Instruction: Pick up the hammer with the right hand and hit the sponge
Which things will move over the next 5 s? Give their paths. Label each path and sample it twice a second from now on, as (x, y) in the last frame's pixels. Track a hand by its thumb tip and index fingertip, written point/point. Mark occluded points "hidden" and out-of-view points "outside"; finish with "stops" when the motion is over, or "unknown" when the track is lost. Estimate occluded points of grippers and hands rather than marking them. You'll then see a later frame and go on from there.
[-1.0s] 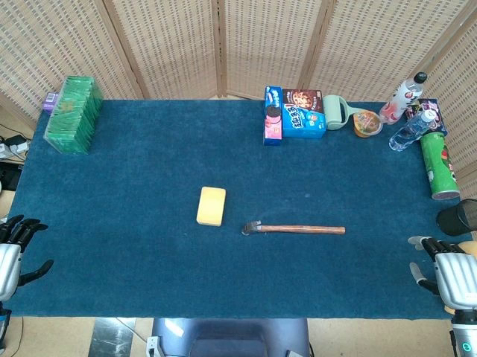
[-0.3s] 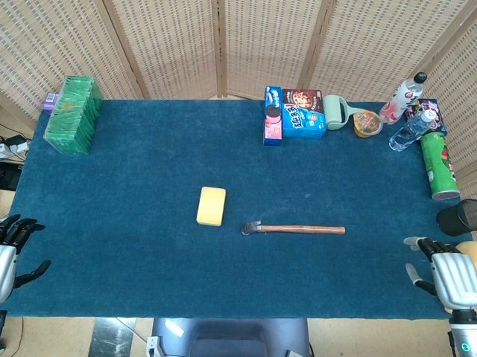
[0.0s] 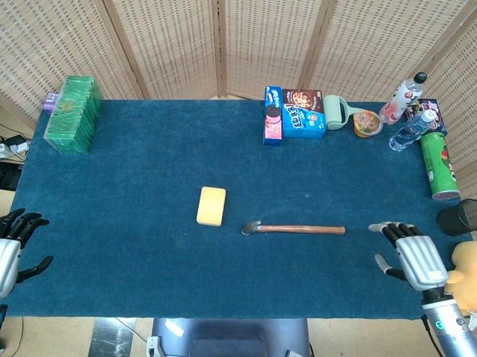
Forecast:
claw hammer with wooden handle: (292, 229) (292, 229) (292, 229) (292, 229) (293, 230) (295, 231) (295, 228) (282, 223) (265, 219) (262, 217) (253, 206)
left robot hand: (52, 257)/(49, 222) (55, 250)/(54, 214) (54, 245)/(51, 210) (49, 242)/(46, 208) (43, 242)/(39, 207) (35, 242)/(30, 208) (37, 243)/(32, 208) (37, 244)/(33, 209) (35, 246)/(30, 211) (35, 245)/(30, 210) (39, 246)/(35, 211)
right robot hand: (376, 256)/(370, 228) (326, 250)/(317, 226) (311, 238)/(303, 219) (303, 237)/(296, 221) (295, 237)/(291, 224) (287, 235)/(288, 226) (281, 231)/(287, 222) (268, 226)/(277, 217) (252, 223)/(260, 214) (251, 222)/(256, 213) (246, 212)/(257, 203)

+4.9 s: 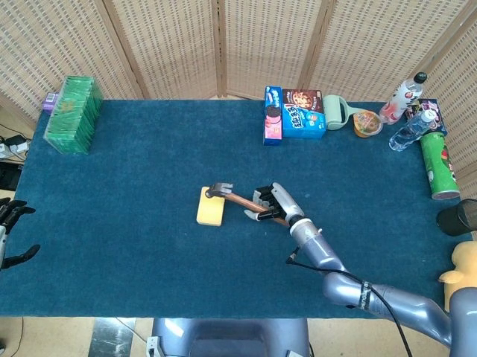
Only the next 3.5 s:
claw hammer with wooden handle: (252, 206) (255, 208) (271, 215) (279, 213) (313, 215) (313, 221) (313, 212) (313, 209)
left robot hand: (39, 245)/(35, 210) (37, 246)/(33, 211) (39, 245)/(35, 210) (44, 246)/(41, 211) (46, 248)/(43, 213) (43, 248)/(40, 213) (41, 251)/(37, 216) (35, 255)/(29, 222)
right robot hand: (245, 211)/(256, 202) (248, 213)/(259, 204) (261, 219)/(265, 211) (263, 216)/(272, 208) (297, 217)/(306, 209) (302, 223)/(300, 206) (322, 213)/(324, 201) (362, 223)/(367, 219)

